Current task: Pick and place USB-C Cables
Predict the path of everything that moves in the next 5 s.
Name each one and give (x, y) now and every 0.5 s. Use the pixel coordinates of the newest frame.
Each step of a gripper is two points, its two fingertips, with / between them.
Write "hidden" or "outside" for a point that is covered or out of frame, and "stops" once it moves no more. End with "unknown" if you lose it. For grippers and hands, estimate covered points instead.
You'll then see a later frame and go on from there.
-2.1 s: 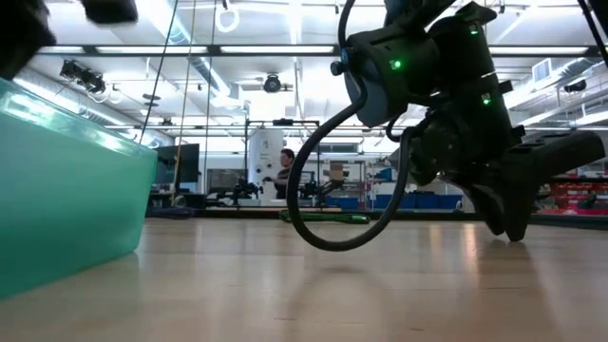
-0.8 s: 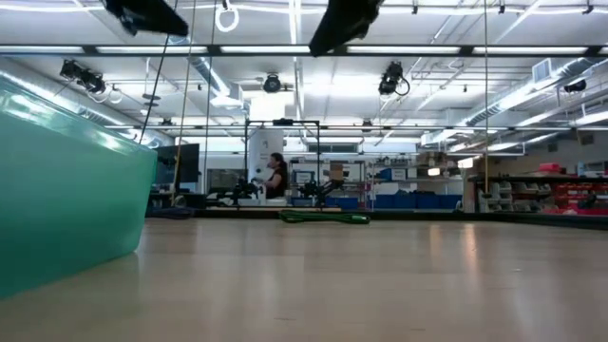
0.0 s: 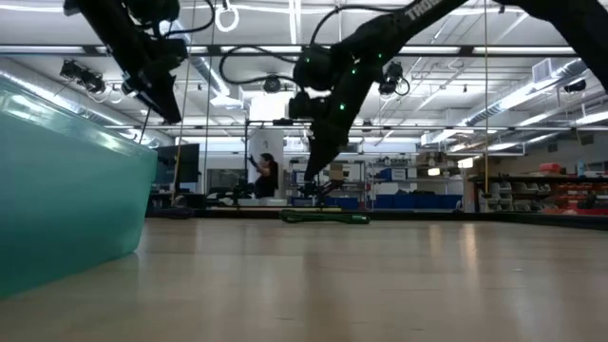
green coiled USB-C cable: (324, 218) (324, 218) (316, 194) (303, 156) hidden hidden (74, 94) (87, 108) (109, 125) (114, 128) (114, 128)
robot's left gripper: (175, 120)/(179, 119) (189, 120)/(193, 119) (189, 121)/(192, 119) (182, 125)/(185, 124) (185, 123)/(188, 122) (175, 129)/(178, 127) (171, 130)/(173, 127) (169, 130)/(171, 127) (166, 131)/(168, 129) stops
robot's right gripper: (304, 176)/(305, 175) (333, 215)/(333, 213) (336, 219)/(336, 218) (317, 160)/(317, 159) outside outside outside (40, 102)/(27, 91) (35, 107)/(17, 92) outside outside

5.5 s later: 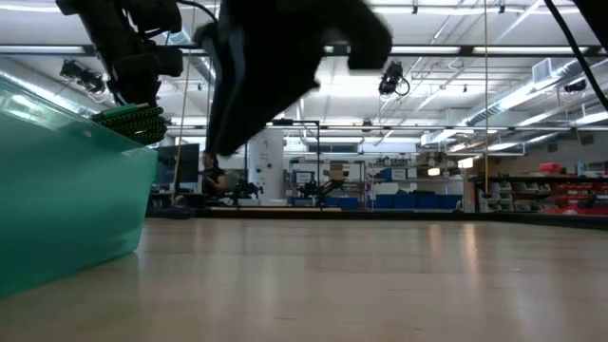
dark coiled USB-C cable: (165, 213) (165, 213) (165, 213) (165, 213) (165, 213) (165, 213) (165, 213) (165, 213) (165, 213) (168, 204) (179, 160)
robot's left gripper: (157, 134)/(159, 132) (157, 134)/(159, 132) (153, 141)/(156, 141) (156, 171)/(158, 173) (143, 181)/(148, 182) (158, 192)/(162, 194) (156, 206)/(158, 207) (160, 209)/(162, 212) (160, 211)/(161, 213) (152, 211)/(153, 212) (187, 155)/(187, 154)
robot's right gripper: (218, 148)/(210, 144) (90, 76)/(90, 73) (255, 147)/(249, 143) (360, 99)/(352, 100) (379, 65)/(369, 69) (379, 65)/(369, 69) (394, 61)/(382, 65) (391, 60)/(379, 64) (379, 63)/(368, 66) (385, 65)/(374, 69) (421, 71)/(409, 75)

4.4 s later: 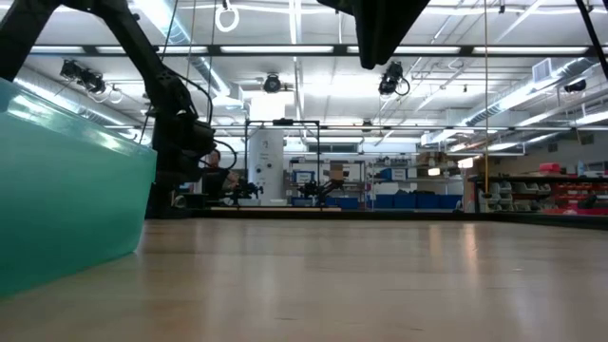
dark coiled USB-C cable: (165, 213) (176, 168) (146, 109) (68, 55) (19, 116) hidden hidden hidden hidden hidden hidden
robot's left gripper: (153, 214)/(154, 214) (183, 168)/(184, 168) (182, 93)/(182, 92) (65, 2)/(60, 2) outside outside (26, 105)/outside (21, 54)/outside (14, 47)/outside (19, 89)/(3, 82) (16, 88)/outside
robot's right gripper: (379, 63)/(368, 67) (420, 72)/(408, 75) (421, 60)/(409, 64) (425, 59)/(413, 63) (425, 58)/(414, 63) (425, 58)/(415, 63) (423, 58)/(413, 63) outside outside (151, 38)/(113, 1) (145, 168)/(97, 137)

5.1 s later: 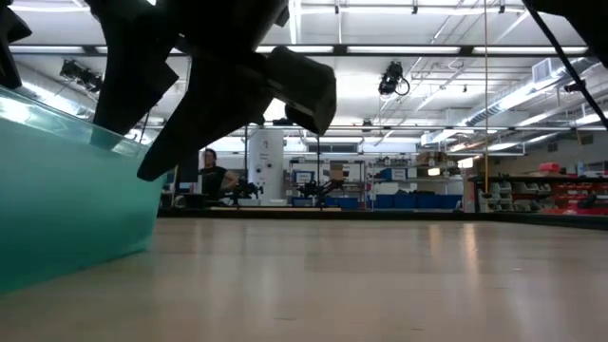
green coiled USB-C cable: hidden hidden (261, 225) (302, 219) (326, 221) stops
dark coiled USB-C cable: hidden hidden (204, 228) (257, 219) (284, 219) stops
translucent teal plastic bin: (67, 191) (97, 195) (228, 199) (276, 200) (305, 202) stops
robot's left gripper: (16, 88)/outside (16, 87)/outside (15, 86)/outside (14, 85)/outside (14, 85)/outside (14, 84)/outside (18, 83)/(1, 74) (118, 62)/(108, 57) (236, 4)/(235, 3) (234, 12)/(234, 11) (185, 47)/(185, 47)
robot's right gripper: (143, 175)/(98, 145) (207, 198)/(204, 196) (311, 187)/(310, 187) (332, 189)/(332, 189) (361, 202)/(360, 202) (358, 213)/(357, 213) (330, 174)/(330, 175) (316, 36)/(315, 43) outside (417, 13)/(417, 13) (449, 56)/(449, 56)

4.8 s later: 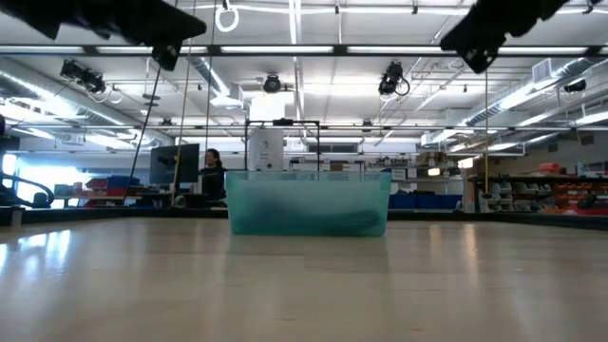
robot's left gripper: (204, 26)/(204, 26) (162, 68)/(162, 68) (152, 71)/(152, 71) (158, 88)/(158, 88) (152, 77)/(152, 77) (151, 79)/(151, 79) (151, 77)/(150, 77) (152, 72)/(150, 71) stops
robot's right gripper: (441, 40)/(441, 40) (454, 83)/(454, 83) (463, 107)/(463, 107) (459, 121)/(459, 121) (467, 128)/(467, 128) (477, 99)/(477, 99) (476, 85)/(475, 85) stops

